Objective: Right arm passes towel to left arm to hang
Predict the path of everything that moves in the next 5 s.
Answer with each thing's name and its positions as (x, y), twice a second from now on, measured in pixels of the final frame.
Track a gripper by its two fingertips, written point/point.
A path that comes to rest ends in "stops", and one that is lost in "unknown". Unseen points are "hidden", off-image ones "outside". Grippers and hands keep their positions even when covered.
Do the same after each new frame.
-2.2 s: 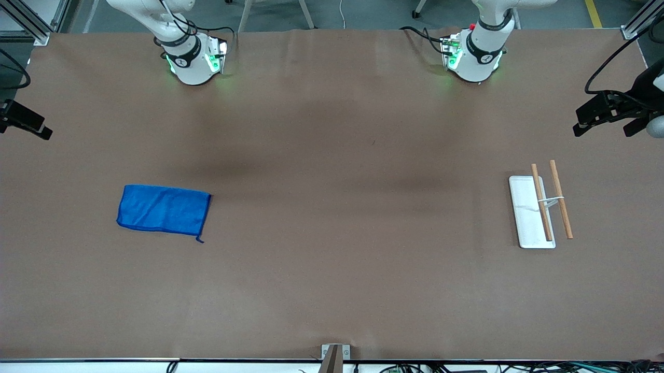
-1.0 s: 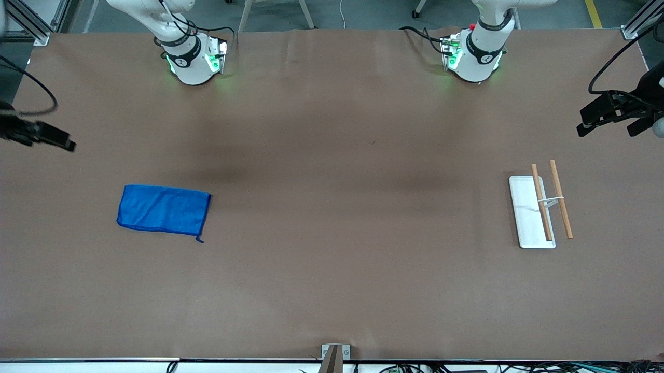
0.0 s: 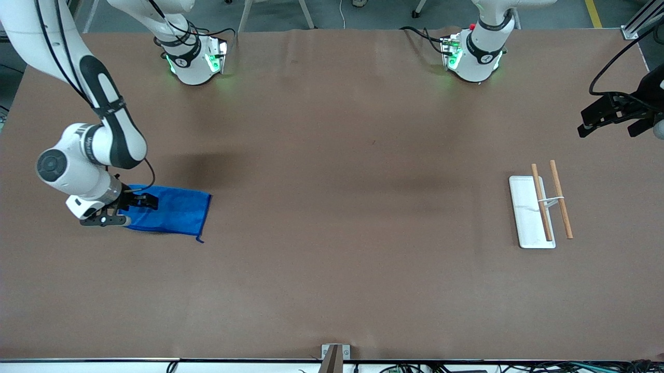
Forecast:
blue towel: (164, 209) (164, 209) (164, 210) (160, 210) (146, 210) (155, 203) (227, 178) (298, 153) (363, 125) (394, 89) (410, 79)
robot's left gripper: (581, 134)/(627, 133) (579, 135)/(624, 134) (578, 135)/(623, 134) (576, 135)/(621, 135) (576, 135)/(621, 135) (573, 135)/(618, 135) (569, 134)/(614, 134) (530, 123)/(566, 129) (472, 107)/(491, 121) (454, 104)/(457, 121) (451, 90)/(444, 108)
robot's right gripper: (126, 207)/(153, 206) (135, 207)/(161, 206) (139, 206)/(160, 205) (144, 207)/(156, 207) (146, 205)/(147, 205) (120, 202)/(121, 202) (189, 185)/(190, 185) (295, 154)/(296, 154) (363, 117)/(364, 117) (397, 81)/(398, 81) (415, 69)/(416, 69)

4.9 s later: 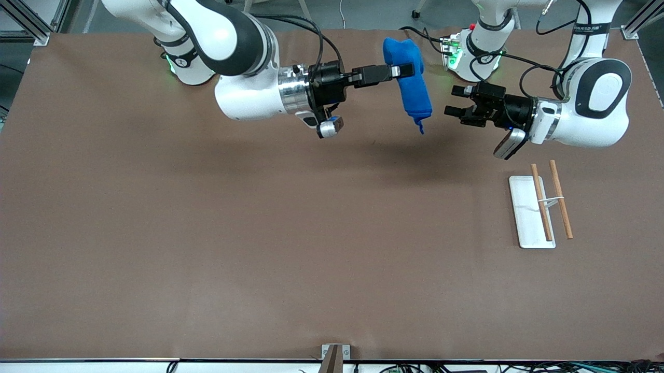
blue towel: (409, 79) (421, 82) (429, 84) (431, 82) (427, 89) (422, 97) (423, 107) (445, 122) (477, 138) (515, 157) (553, 176)
robot's left gripper: (451, 91)/(444, 109) (452, 76)/(436, 96) (452, 69)/(431, 90) (441, 66)/(419, 87) (442, 74)/(430, 83) (440, 82)/(439, 83) (440, 83)/(439, 83) (457, 94)/(456, 94) (502, 120)/(501, 121) (546, 138)/(547, 139) (575, 159)/(576, 159)
robot's right gripper: (414, 68)/(414, 68) (427, 71)/(427, 71) (435, 72)/(435, 72) (437, 70)/(437, 70) (438, 69)/(438, 69) (436, 74)/(437, 74) (382, 128)/(391, 124) (295, 184)/(313, 175) (186, 224)/(209, 220) (88, 213)/(120, 214) (39, 170)/(77, 174)

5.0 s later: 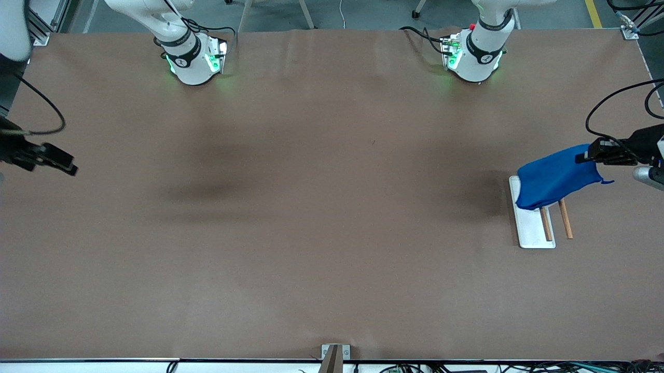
blue towel: (556, 177) (566, 189) (567, 191) (564, 191) (562, 193) (555, 194) (543, 195) stops
robot's left gripper: (577, 161)/(577, 162) (600, 175)/(601, 175) (602, 175)/(602, 175) (597, 182)/(598, 182) (599, 187)/(600, 187) (605, 190)/(606, 190) (605, 193)/(618, 193) (624, 203)/(657, 205) (604, 203)/(641, 208) (563, 163)/(605, 168) (572, 129)/(621, 133)
robot's right gripper: (33, 166)/(72, 170) outside/(39, 137) outside/(36, 138) outside/(37, 140) outside/(38, 141) stops

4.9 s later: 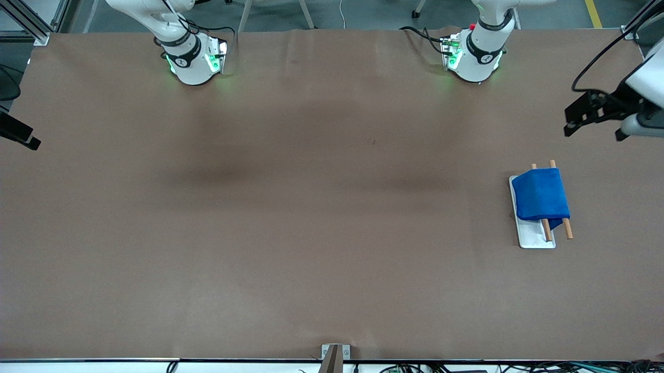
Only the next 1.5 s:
robot's left gripper: (568, 132)/(615, 136) (602, 119)/(651, 121) (585, 119)/(632, 122) (578, 119)/(626, 123)

